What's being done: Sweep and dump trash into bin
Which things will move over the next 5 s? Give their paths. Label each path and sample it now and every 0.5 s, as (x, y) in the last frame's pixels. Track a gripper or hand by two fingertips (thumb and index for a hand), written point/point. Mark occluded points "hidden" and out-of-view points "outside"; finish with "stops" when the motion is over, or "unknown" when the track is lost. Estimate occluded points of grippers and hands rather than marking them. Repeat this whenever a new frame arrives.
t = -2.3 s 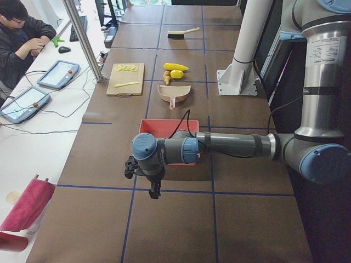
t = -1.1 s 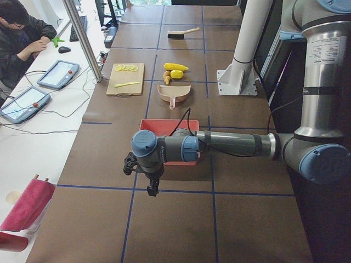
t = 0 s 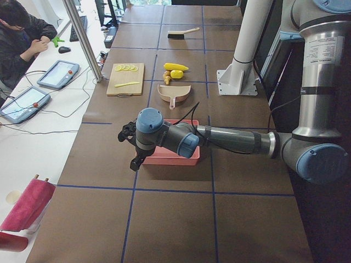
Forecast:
human hand on the left: (43, 41)/(48, 45) (43, 40)/(48, 45) (43, 40)/(48, 45) (43, 40)/(48, 45) (44, 40)/(48, 45) (44, 40)/(48, 45) (44, 40)/(48, 45) (44, 41)/(48, 45) (44, 41)/(48, 45) (44, 41)/(48, 45) (37, 37)/(40, 39)
robot's left gripper: (137, 168)/(149, 153) (138, 140)/(153, 129) (146, 119)/(160, 110) (155, 99)/(169, 91) (157, 90)/(171, 84) (156, 87)/(170, 81) (157, 86)/(171, 81) (157, 86)/(171, 81) (157, 86)/(171, 80) (157, 86)/(171, 80) (158, 87)/(173, 83)
robot's right gripper: (178, 2)/outside (178, 2)/outside (175, 1)/outside (177, 3)/outside (178, 13)/(179, 9) (184, 27)/(186, 22) (189, 32)/(190, 27) (192, 35)/(193, 30) (193, 36)/(194, 32) (194, 36)/(194, 35) (191, 31)/(191, 30)

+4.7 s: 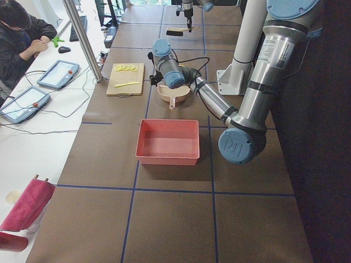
beige brush with black bristles: (179, 31) (176, 30) (173, 29) (171, 28) (171, 28) (171, 28) (171, 28) (172, 30) (172, 33) (173, 36) (176, 42)
human hand on the left: (44, 41)/(48, 45) (33, 35)/(35, 35) (21, 29)/(23, 26) (18, 24)/(18, 19) (22, 22)/(21, 15) (22, 20)/(21, 12) (21, 19)/(20, 9) stops
human hand on the right: (40, 40)/(37, 45) (38, 44)/(37, 50) (36, 49)/(36, 54) (37, 49)/(37, 54) (40, 45)/(40, 50) stops
robot's left gripper: (157, 86)/(171, 81) (161, 88)/(176, 84) (172, 92)/(186, 90) (171, 99)/(184, 98) (168, 102)/(181, 101) (167, 103)/(179, 103) (168, 106)/(179, 105) (170, 107)/(176, 107) stops
robot's right gripper: (193, 34)/(193, 33) (190, 31)/(190, 30) (186, 32)/(186, 31) (186, 32)/(186, 31) (186, 32)/(186, 31) (186, 32)/(186, 31) (186, 32)/(186, 31) (186, 32)/(186, 31) (186, 33)/(186, 32) (188, 39)/(188, 38) (192, 45)/(191, 43)

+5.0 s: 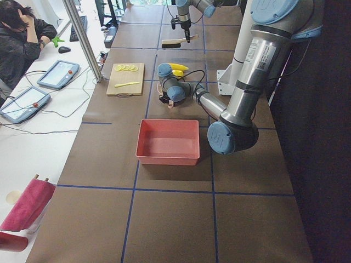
beige brush with black bristles: (176, 42) (177, 47) (179, 51) (180, 53) (182, 54) (183, 57) (182, 62) (181, 68) (180, 73) (179, 77) (179, 79)
human hand on the left: (21, 19)/(18, 10) (27, 18)/(23, 11) (29, 19)/(25, 11) (22, 21)/(18, 13) (15, 22)/(11, 14) (11, 23)/(7, 14) (12, 21)/(9, 13) stops
robot's right gripper: (191, 45)/(191, 43) (195, 49)/(195, 46) (193, 53)/(192, 50) (194, 54)/(193, 51) (197, 56)/(196, 54) (198, 59)/(198, 56) (197, 65)/(197, 63) (197, 70)/(197, 67) (196, 75)/(196, 73) (195, 79)/(195, 77) (194, 84)/(194, 81)

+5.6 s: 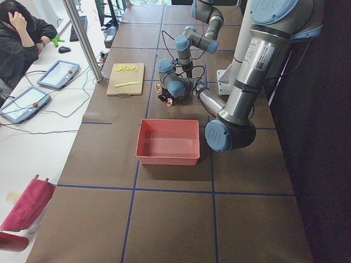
beige brush with black bristles: (178, 82) (175, 78) (172, 74) (170, 69) (170, 67) (170, 59) (172, 49) (174, 39) (175, 33) (174, 30) (173, 27)
beige dustpan: (171, 93) (171, 93) (172, 93) (173, 91) (175, 89) (177, 86) (179, 84) (178, 79) (173, 73) (164, 73) (156, 73)
yellow corn cob: hidden hidden hidden hidden hidden hidden hidden (183, 72) (178, 67) (169, 66) (161, 66)
yellow toy potato: hidden hidden hidden hidden hidden hidden hidden (185, 76) (181, 72) (173, 71) (166, 71)
human hand on the left: (12, 22)/(9, 13) (27, 32)/(28, 30) (43, 42)/(48, 47) (42, 41)/(48, 46) (43, 41)/(48, 46) (43, 41)/(48, 46) (43, 41)/(48, 46) (43, 41)/(48, 46) (40, 38)/(43, 41) (29, 28)/(30, 26) (19, 18)/(17, 11)
human hand on the right: (38, 48)/(38, 53) (39, 44)/(39, 50) (41, 41)/(39, 46) (41, 40)/(38, 45) (41, 40)/(38, 45) (41, 40)/(38, 45) (41, 40)/(38, 45) (41, 40)/(38, 45) (40, 41)/(39, 46) (40, 43)/(39, 48) (39, 46)/(40, 50)
robot's left gripper: (168, 105)/(173, 105) (168, 105)/(173, 105) (169, 105)/(173, 105) (169, 104)/(174, 104) (171, 101)/(175, 101) (173, 99)/(178, 99) (176, 96)/(181, 95) (177, 92)/(181, 91) (172, 87)/(177, 86) (164, 90)/(169, 89) (157, 92)/(163, 91)
robot's right gripper: (194, 85)/(194, 83) (192, 83)/(192, 80) (189, 78)/(189, 75) (187, 73)/(187, 71) (186, 72)/(186, 70) (186, 66)/(186, 64) (188, 52)/(188, 50) (189, 45)/(189, 42) (192, 37)/(192, 36) (189, 32)/(189, 31) (189, 32)/(189, 30)

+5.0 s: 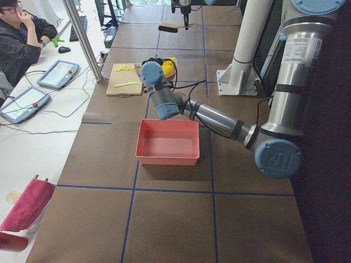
beige dustpan: (156, 73) (152, 87) (150, 102) (153, 117) (156, 133) (159, 143) (161, 145) (162, 147) (158, 141) (157, 130) (160, 112)
yellow corn cob: (161, 65) (156, 77) (152, 90) (154, 106) (156, 122) (157, 133) (157, 137) (157, 140) (158, 139) stops
yellow toy potato: (166, 70) (161, 84) (159, 98) (163, 113) (168, 127) (170, 135) hidden hidden hidden hidden hidden
tan ginger root: hidden hidden (144, 104) (149, 119) (154, 134) (159, 141) (165, 140) (171, 140) (175, 145) (177, 148) (177, 148)
human hand on the left: (19, 18)/(17, 11) (17, 19)/(16, 12) (15, 20)/(15, 13) (15, 21)/(13, 14) (14, 22)/(11, 15) stops
robot's left gripper: (158, 92)/(163, 91) (158, 107)/(164, 105) (156, 120)/(163, 118) (154, 131)/(161, 129) (165, 150)/(172, 147) (172, 161)/(179, 159) (175, 160)/(182, 159) (176, 157)/(184, 156) (174, 155)/(182, 154) (164, 135)/(172, 134) (160, 107)/(167, 106)

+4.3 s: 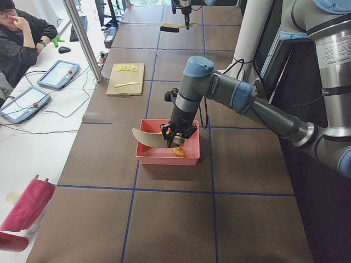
beige brush with black bristles: (175, 27) (177, 27) (178, 26) (180, 26) (181, 28) (182, 29) (183, 31) stops
beige dustpan: (156, 139) (159, 121) (162, 102) (165, 87) (167, 85) (168, 84) (169, 84) (171, 84) (175, 85) (178, 87) (178, 88)
human hand on the left: (14, 22)/(9, 15) (14, 22)/(10, 15) (13, 22)/(10, 15) (13, 21)/(10, 15) (13, 21)/(10, 15) (18, 21)/(17, 15) (26, 21)/(27, 16) (31, 20)/(33, 16) (17, 19)/(15, 16) (5, 19)/(1, 15) outside
human hand on the right: (36, 49)/(37, 54) (36, 49)/(37, 54) (36, 49)/(37, 54) (36, 49)/(37, 54) (36, 49)/(37, 54) (37, 48)/(38, 53) (38, 47)/(39, 52) (38, 46)/(39, 52) (37, 48)/(38, 53) (35, 47)/(35, 52) (29, 35)/(28, 36)
robot's left gripper: (169, 147)/(177, 146) (161, 120)/(168, 119) (164, 98)/(170, 96) (169, 94)/(175, 93) (170, 93)/(175, 92) (170, 91)/(175, 90) (170, 92)/(175, 91) (172, 93)/(177, 92) (176, 95)/(181, 95) (175, 99)/(180, 99) (176, 99)/(181, 99)

